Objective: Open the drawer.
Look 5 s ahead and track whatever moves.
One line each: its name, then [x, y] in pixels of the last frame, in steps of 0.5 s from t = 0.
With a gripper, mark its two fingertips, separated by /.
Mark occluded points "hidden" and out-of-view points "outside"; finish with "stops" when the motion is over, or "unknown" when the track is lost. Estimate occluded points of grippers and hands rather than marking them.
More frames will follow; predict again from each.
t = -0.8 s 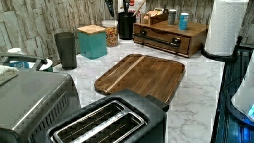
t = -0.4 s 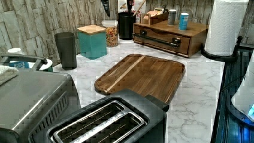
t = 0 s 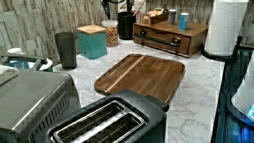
black robot gripper: [110, 19]/[129, 17] [117, 21]/[137, 21] [128, 23]/[144, 21] [136, 28]/[149, 24] [142, 35]/[152, 28] [141, 37]/[152, 30] [141, 42]/[153, 34] [144, 47]/[156, 39] [148, 52]/[159, 43] [148, 54]/[159, 45] [144, 55]/[156, 45]

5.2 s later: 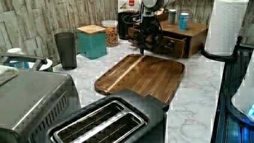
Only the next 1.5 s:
wooden drawer with black handle: [165, 38] [160, 40] [152, 43] [151, 44]
black robot gripper: [142, 55]/[154, 46] [136, 58]/[148, 48] [125, 62]/[139, 52] [124, 63]/[138, 53]

